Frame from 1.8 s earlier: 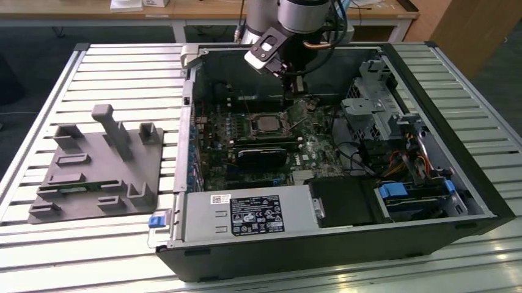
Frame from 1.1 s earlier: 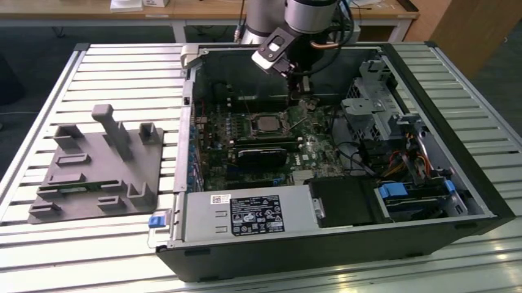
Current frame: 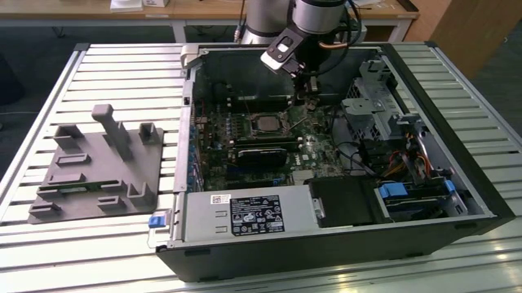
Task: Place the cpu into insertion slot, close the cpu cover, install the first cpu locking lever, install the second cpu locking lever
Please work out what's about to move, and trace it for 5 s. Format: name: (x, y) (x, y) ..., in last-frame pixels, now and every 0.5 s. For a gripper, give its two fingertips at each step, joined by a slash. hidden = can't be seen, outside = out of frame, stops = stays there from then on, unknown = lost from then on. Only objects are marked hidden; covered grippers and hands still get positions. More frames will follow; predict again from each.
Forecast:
gripper: (297, 109)/(297, 109) (299, 109)/(299, 109) (303, 109)/(303, 108) (307, 109)/(307, 109) (309, 109)/(309, 109) (313, 109)/(313, 109) (315, 111)/(314, 111) (314, 113)/(314, 113) (311, 114)/(311, 114) (306, 114)/(306, 114) (301, 114)/(301, 114)

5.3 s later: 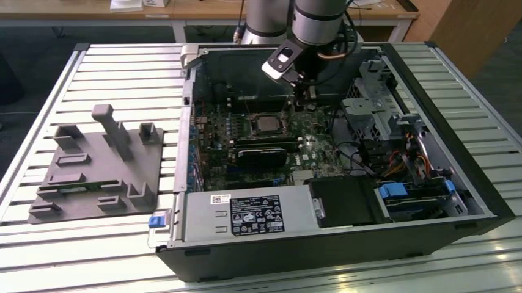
metal cpu locking lever: (292, 121) (289, 121) (286, 121) (283, 121) (281, 121) (279, 123) (277, 124) (275, 125) (274, 127) stops
gripper: (297, 114)/(297, 114) (291, 115)/(291, 115) (287, 115)/(287, 115) (286, 117)/(286, 117) (280, 118)/(280, 118) (275, 120)/(275, 120) (272, 122)/(272, 122) (268, 123)/(268, 123) (265, 124)/(265, 124) (262, 125)/(262, 125) (261, 126)/(261, 126)

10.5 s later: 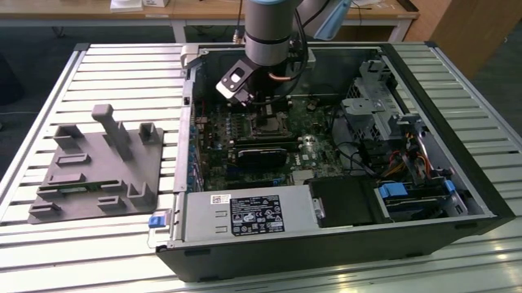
gripper: (261, 127)/(261, 127) (264, 127)/(264, 127) (268, 127)/(267, 127) (269, 127)/(269, 127) (269, 127)/(269, 126) (269, 125)/(269, 125) (270, 121)/(270, 121) (270, 117)/(270, 117) (271, 112)/(271, 112) (271, 107)/(271, 106) (272, 101)/(272, 101)

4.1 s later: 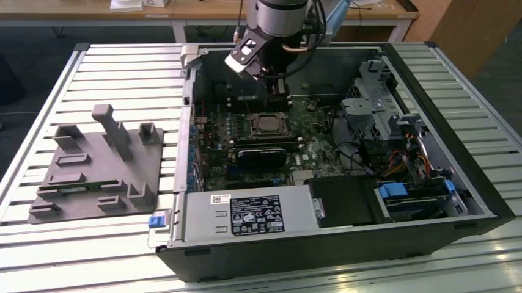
gripper: (271, 111)/(271, 111) (271, 106)/(271, 105) (272, 100)/(272, 100) stops

